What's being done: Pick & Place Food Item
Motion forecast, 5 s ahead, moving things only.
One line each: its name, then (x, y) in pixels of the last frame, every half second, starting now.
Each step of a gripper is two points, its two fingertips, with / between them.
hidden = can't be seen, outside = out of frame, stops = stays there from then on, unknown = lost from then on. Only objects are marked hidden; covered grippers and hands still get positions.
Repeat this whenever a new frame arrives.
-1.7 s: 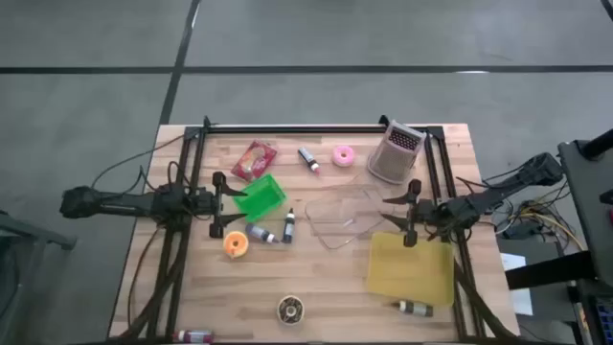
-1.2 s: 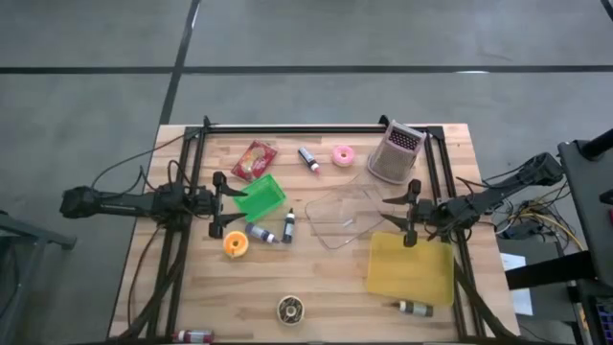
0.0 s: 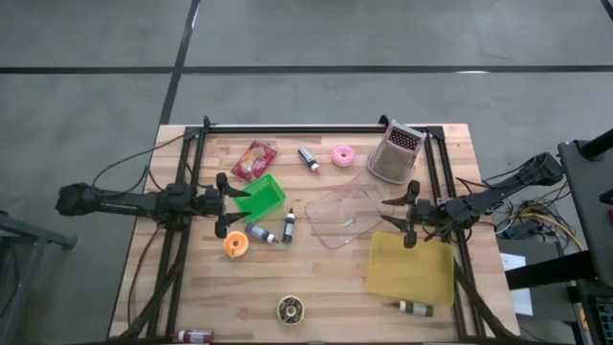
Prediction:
orange toy donut: (236, 244) (236, 244) (236, 244) (236, 244) (236, 244) (236, 244) (236, 244) (236, 244) (236, 244) (235, 247) (249, 240)
robot's left gripper: (252, 196)/(252, 213) (248, 206)/(248, 221) (250, 208)/(249, 224) (250, 208)/(249, 224) (246, 216)/(244, 231) (241, 226)/(240, 240) (240, 235)/(239, 247) (234, 228)/(236, 242) (237, 231)/(239, 243) (237, 241)/(237, 242) (248, 238)/(248, 239)
robot's right gripper: (380, 216)/(381, 203) (380, 216)/(381, 204) (380, 216)/(381, 204) (390, 226)/(389, 213) stops

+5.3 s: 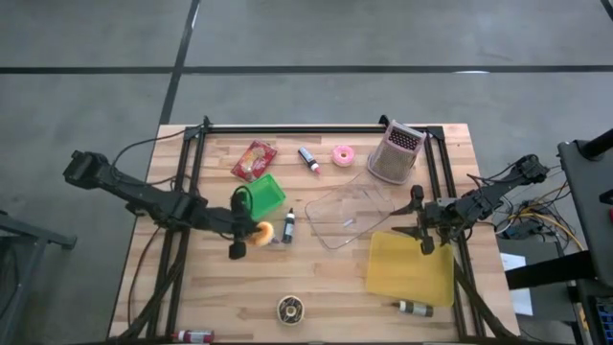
orange toy donut: (261, 234) (285, 215) (312, 209) (313, 209) (313, 210) (300, 200) (272, 189) (264, 191) (260, 195) stops
robot's left gripper: (266, 227)/(266, 227) (290, 208)/(290, 208) (315, 203)/(315, 203) (316, 203)/(316, 203) (315, 204)/(315, 204) (303, 194)/(303, 195) (272, 183)/(272, 183) (263, 186)/(263, 186) (259, 190)/(260, 190) stops

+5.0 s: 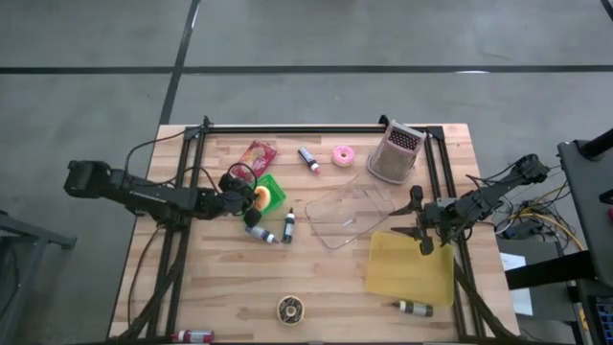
robot's left gripper: (259, 193)/(259, 194) (259, 194)/(259, 194) (259, 195)/(259, 195) (258, 195)/(259, 195) (257, 192)/(261, 197) (257, 185)/(265, 195) (266, 179)/(273, 192) (281, 182)/(285, 197) (282, 185)/(286, 200) stops
robot's right gripper: (390, 229)/(388, 216) (390, 229)/(388, 216) (390, 229)/(388, 216) (390, 229)/(388, 216) (390, 229)/(388, 216) (390, 229)/(388, 216) (390, 229)/(388, 216) (389, 221)/(389, 208) (368, 207)/(370, 194) (330, 182)/(332, 170) (323, 162)/(325, 152)

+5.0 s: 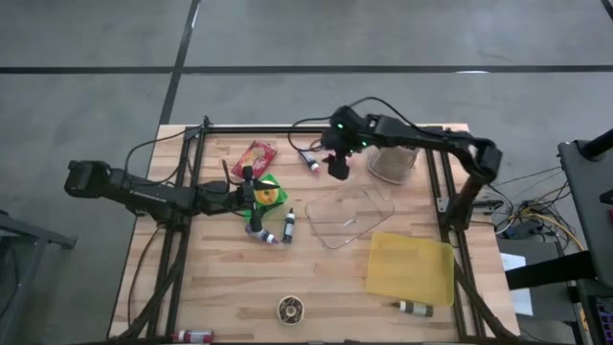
pink toy donut: (343, 155) (343, 155) (343, 155) (343, 155) (343, 155) hidden hidden (303, 157) (291, 159) (286, 163) (285, 164)
robot's left gripper: (280, 188)/(282, 203) (280, 188)/(282, 203) (280, 188)/(282, 203) (280, 188)/(282, 203) (280, 188)/(282, 203) (280, 188)/(282, 203) (278, 188)/(281, 203) (276, 178)/(281, 192) (270, 164)/(277, 175) (270, 160)/(276, 169) (274, 161)/(279, 171)
robot's right gripper: (323, 162)/(325, 152) (336, 159)/(339, 150) (339, 162)/(341, 154) (340, 164)/(342, 156) (342, 167)/(344, 159) (342, 164)/(342, 163) (332, 160)/(332, 159) (304, 168)/(304, 168) (290, 164)/(290, 164) (288, 167)/(288, 166) (285, 169)/(285, 168)

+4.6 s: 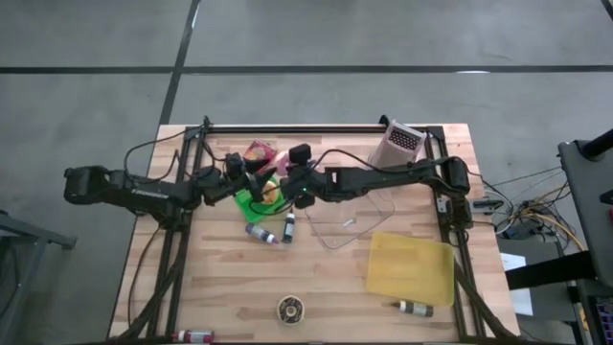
pink toy donut: (285, 164) (284, 164) (284, 164) (285, 166) (285, 167) (285, 167) (282, 172) (275, 176) (270, 179) (269, 183) (266, 191)
robot's left gripper: (271, 160)/(277, 169) (275, 161)/(280, 171) (276, 163)/(279, 170) (278, 168)/(278, 168) (278, 168)/(278, 168) (277, 167)/(277, 167) (276, 171)/(276, 171) (268, 177)/(268, 177) (265, 178)/(265, 178) (265, 182)/(265, 182) (262, 188)/(262, 188)
robot's right gripper: (287, 169)/(287, 169) (285, 169)/(285, 168) (283, 170)/(283, 169) (282, 172)/(282, 171) (285, 179)/(285, 172) (285, 187)/(284, 173) (292, 197)/(291, 182) (311, 222)/(306, 206) (363, 224)/(358, 207) (371, 222)/(368, 207) (374, 223)/(371, 208)

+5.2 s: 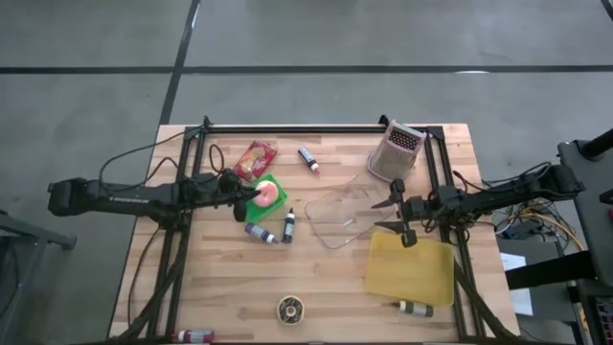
robot's left gripper: (260, 192)/(260, 192) (256, 196)/(256, 196) (252, 190)/(255, 194) (250, 185)/(255, 193) (252, 181)/(258, 193) (258, 215)/(255, 230) (261, 247)/(255, 262) (276, 263)/(273, 278) (284, 284)/(280, 301) (289, 288)/(286, 305) (293, 292)/(289, 310)
robot's right gripper: (374, 223)/(371, 208) (374, 223)/(371, 208) (374, 223)/(371, 208) (374, 223)/(371, 208) (374, 223)/(371, 208) (372, 224)/(368, 210) (350, 236)/(347, 222) (347, 249)/(342, 235) (351, 257)/(347, 242) stops

